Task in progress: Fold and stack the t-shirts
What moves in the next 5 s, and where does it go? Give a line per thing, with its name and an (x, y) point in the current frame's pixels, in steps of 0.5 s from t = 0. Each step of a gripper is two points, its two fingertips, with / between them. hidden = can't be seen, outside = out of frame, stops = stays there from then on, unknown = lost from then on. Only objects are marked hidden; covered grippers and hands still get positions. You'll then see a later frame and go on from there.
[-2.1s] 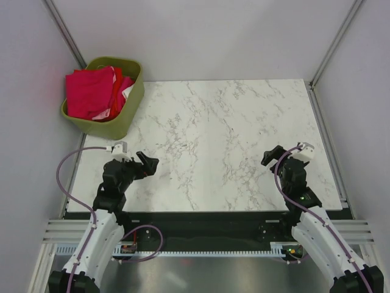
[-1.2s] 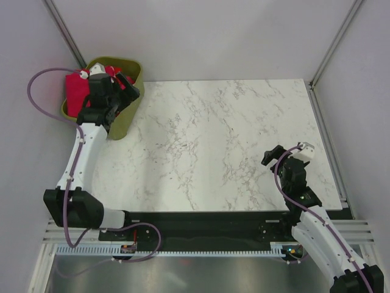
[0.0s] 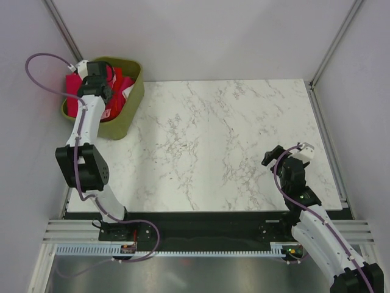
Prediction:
crimson t-shirt: (89, 92) (155, 99) (238, 138) (245, 173) (245, 173) (245, 173) (247, 172) (251, 161) (246, 141) (246, 156) (247, 158)
robot's left gripper: (103, 98)/(103, 98) (151, 50)/(151, 50) (210, 94)/(214, 92) (157, 156)/(170, 146) (175, 154)/(187, 148) (196, 162)/(211, 163) (194, 168)/(209, 170) (184, 165)/(200, 166) (191, 160)/(206, 164) (202, 172)/(219, 179) (208, 177)/(223, 183)
robot's right gripper: (267, 153)/(283, 161) (266, 154)/(283, 162) (267, 153)/(284, 161) (264, 155)/(281, 163) (270, 161)/(281, 169) (269, 171)/(277, 179) (271, 168)/(271, 168) (243, 106)/(243, 106) (290, 80)/(290, 80) (274, 105)/(274, 105) (276, 114)/(276, 114)

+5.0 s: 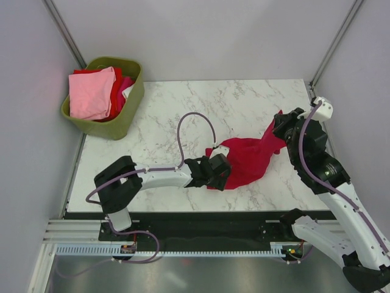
crimson t-shirt: (247, 158) (249, 160) (256, 165) (248, 172) (232, 174) (229, 176) (227, 176) (227, 176) (228, 174) (232, 160) (231, 144)
robot's left gripper: (208, 178)/(222, 183) (215, 183)/(221, 185) (232, 191)/(232, 191) (184, 151)/(190, 148) (189, 176)/(203, 177) (201, 215)/(213, 222) (210, 223)/(220, 228) (216, 226)/(216, 226) (197, 187)/(197, 187) (164, 132)/(164, 132) (126, 95)/(126, 95)
robot's right gripper: (277, 115)/(277, 115) (279, 122)/(279, 122) (301, 126)/(301, 126) (292, 114)/(292, 114) (273, 123)/(273, 123) (274, 131)/(274, 131) (275, 132)/(275, 132) (276, 132)/(276, 132) (271, 134)/(271, 134) (268, 101)/(268, 101) (335, 80)/(335, 80)

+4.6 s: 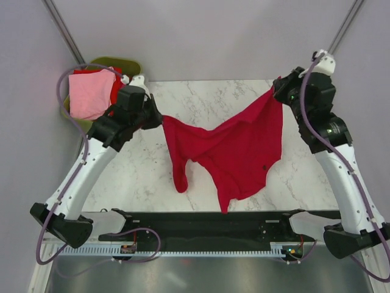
crimson t-shirt: (233, 148) (230, 143) (224, 159) (219, 158) (216, 143) (214, 140) stops
robot's left gripper: (162, 117)/(162, 117) (106, 101)/(106, 101) (138, 102)/(138, 102) (155, 112)/(155, 112) (156, 84)/(162, 80) (145, 103)/(162, 94) (142, 160)/(158, 151) (144, 169)/(157, 159) (141, 170)/(151, 160) (138, 173)/(147, 163) (137, 176)/(145, 166)
robot's right gripper: (277, 81)/(277, 81) (362, 89)/(362, 89) (329, 63)/(329, 63) (271, 90)/(271, 90) (250, 54)/(264, 63) (261, 88)/(272, 95) (275, 143)/(280, 147) (276, 165)/(276, 165) (271, 158)/(271, 158) (270, 148)/(270, 148) (273, 152)/(273, 152)

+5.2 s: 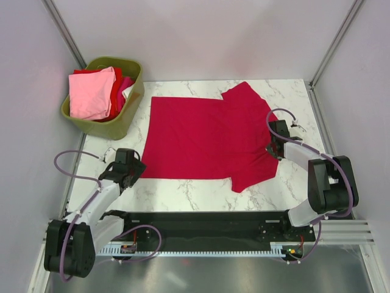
robot's left gripper: (135, 177)/(143, 167) (136, 180)/(142, 172) (140, 172)/(140, 172) (140, 164)/(140, 164) (140, 162)/(140, 162) (140, 162)/(140, 162) (140, 159)/(140, 159) (139, 158)/(139, 158) (139, 158)/(139, 158) (139, 161)/(139, 161) (139, 163)/(139, 163)
robot's right gripper: (274, 153)/(274, 153) (274, 153)/(274, 153) (276, 154)/(282, 160) (273, 175)/(279, 180) (273, 173)/(273, 173) (275, 171)/(275, 171) (261, 135)/(263, 137) (260, 142)/(269, 149) (256, 163)/(261, 167) (257, 165)/(257, 165) (226, 140)/(234, 143)

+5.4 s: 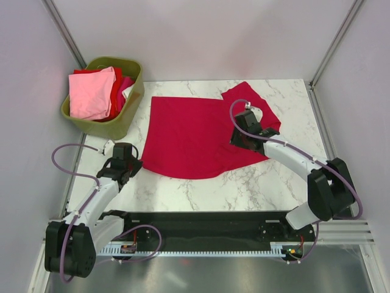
robot's left gripper: (139, 164)/(139, 164) (138, 163)/(138, 163) (138, 164)/(138, 164) (138, 164)/(138, 164) (138, 163)/(138, 163) (137, 163)/(137, 163) (137, 164)/(137, 164) (140, 168)/(140, 168) (141, 170)/(141, 170) (137, 162)/(137, 162) (139, 151)/(139, 151)
robot's right gripper: (232, 141)/(239, 143) (231, 147)/(238, 149) (231, 150)/(236, 152) (232, 149)/(235, 150) (233, 148)/(236, 149) (235, 147)/(235, 147) (250, 137)/(250, 137) (279, 160)/(279, 160) (275, 167)/(275, 167) (270, 156)/(270, 156) (271, 137)/(271, 137)

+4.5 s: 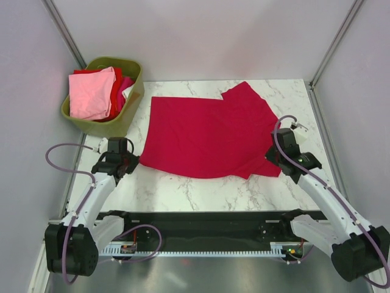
crimson t-shirt: (214, 135) (216, 129) (217, 126) (217, 124) stops
robot's left gripper: (137, 161)/(137, 161) (139, 150)/(139, 150) (141, 142)/(141, 142) (142, 134)/(142, 134) (144, 131)/(144, 131) (145, 129)/(145, 129) (147, 126)/(147, 126) (143, 130)/(148, 121) (142, 160)/(147, 149) stops
robot's right gripper: (270, 154)/(270, 154) (271, 136)/(271, 136) (273, 126)/(273, 126) (271, 119)/(271, 119) (267, 113)/(267, 113) (271, 111)/(271, 111) (269, 109)/(269, 109) (263, 109)/(270, 113) (269, 145)/(276, 151) (273, 148)/(279, 157) (279, 149)/(279, 149)

